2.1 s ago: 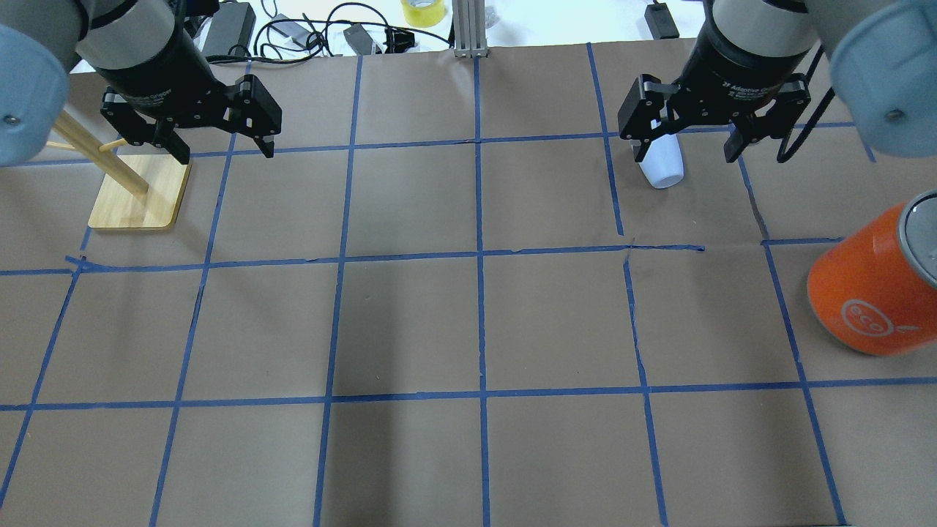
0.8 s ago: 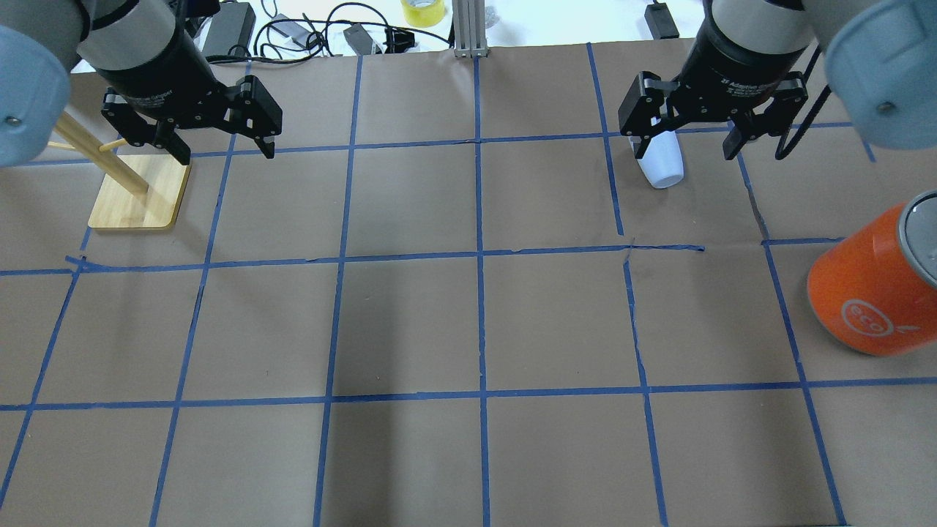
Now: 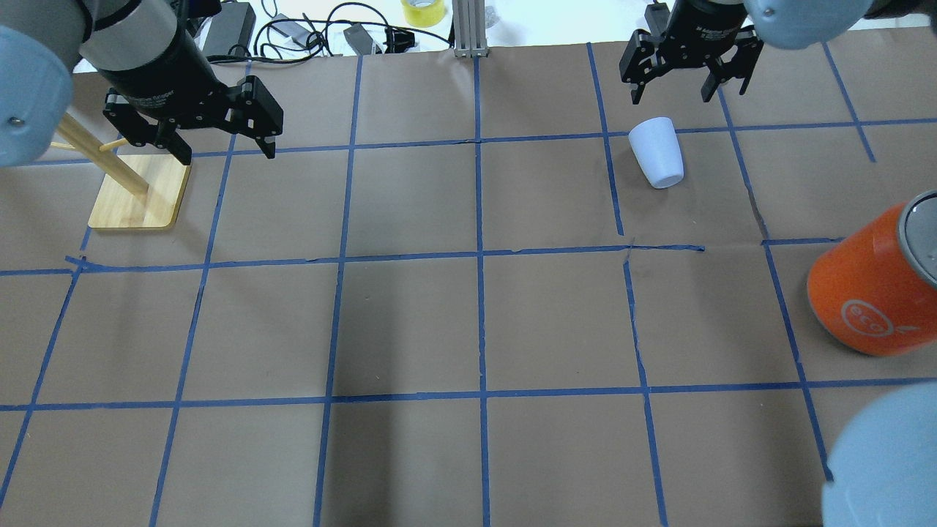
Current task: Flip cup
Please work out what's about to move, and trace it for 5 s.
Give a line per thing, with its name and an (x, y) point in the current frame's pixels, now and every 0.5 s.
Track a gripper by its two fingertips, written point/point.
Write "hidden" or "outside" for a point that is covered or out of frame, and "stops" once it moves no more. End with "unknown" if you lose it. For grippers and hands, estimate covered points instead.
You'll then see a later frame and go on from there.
pale blue cup: (657, 152) (657, 152) (657, 152) (657, 152) (621, 150) (528, 162) (481, 176) (452, 189) (450, 201) (448, 213) (447, 221)
robot's right gripper: (636, 100)/(696, 97) (640, 127)/(691, 122) (636, 148)/(683, 142) (632, 151)/(674, 145) (603, 142)/(641, 135) (503, 165)/(535, 143) (447, 199)/(460, 163) (440, 221)/(439, 183) (439, 244)/(436, 207) (440, 244)/(435, 200) (446, 218)/(443, 170)

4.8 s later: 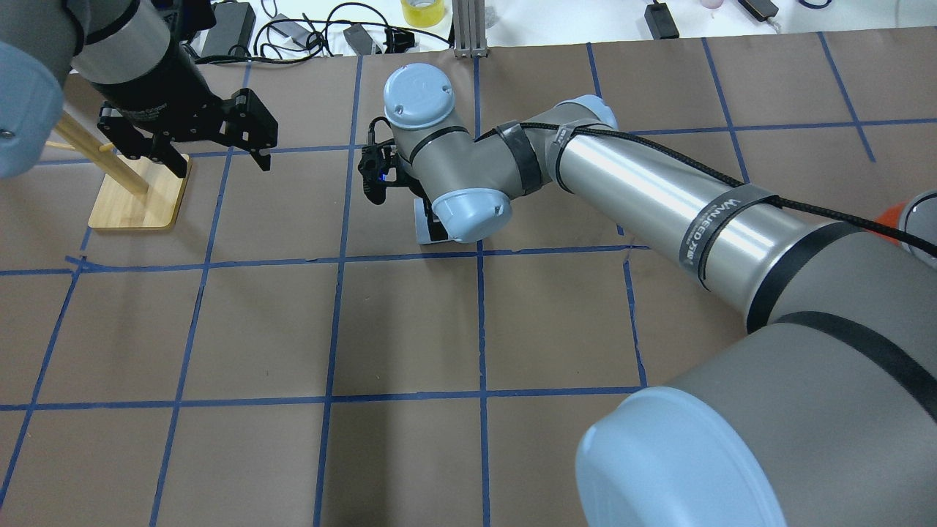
pale blue cup: (447, 221) (447, 222) (447, 222) (447, 222) (447, 222) (447, 222) (447, 222) (447, 222) (449, 219) (445, 200) (414, 175)
robot's left gripper: (189, 171)/(265, 163) (205, 186)/(277, 174) (261, 177)/(313, 151) (332, 194)/(368, 166) (374, 208)/(399, 181) (391, 215)/(414, 191) (417, 221)/(439, 194) (432, 218)/(451, 187) (445, 207)/(452, 196) (447, 191)/(448, 189) (427, 151)/(428, 149)
robot's right gripper: (441, 232)/(436, 185) (470, 191)/(474, 138) (535, 156)/(567, 102) (600, 131)/(658, 89) (618, 122)/(680, 82) (617, 125)/(678, 85) stops

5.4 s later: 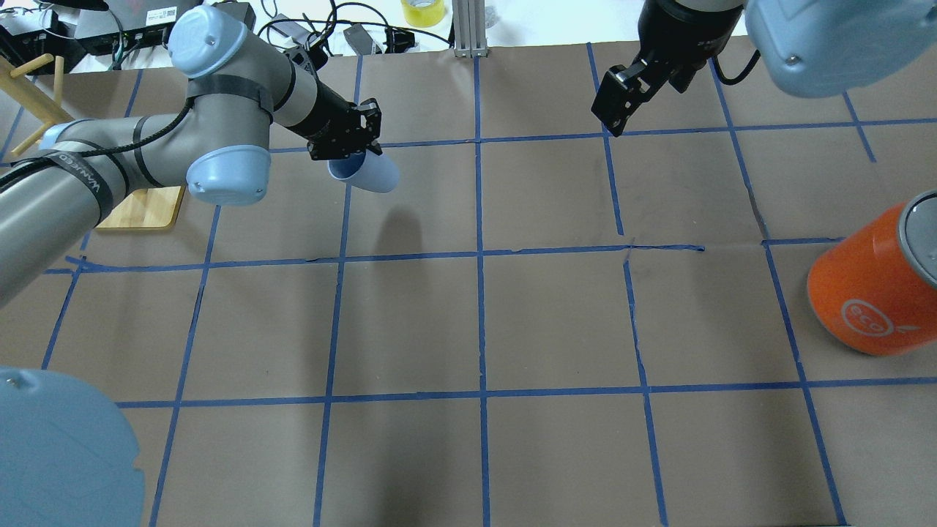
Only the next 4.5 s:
pale blue cup: (365, 170) (326, 165) (286, 160) (273, 162) (272, 165) stops
robot's left gripper: (379, 152)/(381, 150) (298, 152)/(301, 152) (270, 147)/(273, 148) (292, 160)/(295, 161) (290, 162)/(292, 162) (280, 166)/(288, 167) (257, 159)/(294, 166) (208, 137)/(272, 138) (201, 141)/(278, 135) (194, 142)/(273, 135)
robot's right gripper: (614, 128)/(674, 88) (614, 128)/(673, 88) (613, 128)/(673, 88) (613, 128)/(672, 87) (612, 127)/(672, 87) (612, 128)/(672, 87) (612, 126)/(676, 91) (608, 127)/(685, 115) (608, 127)/(687, 122) (606, 128)/(686, 124)

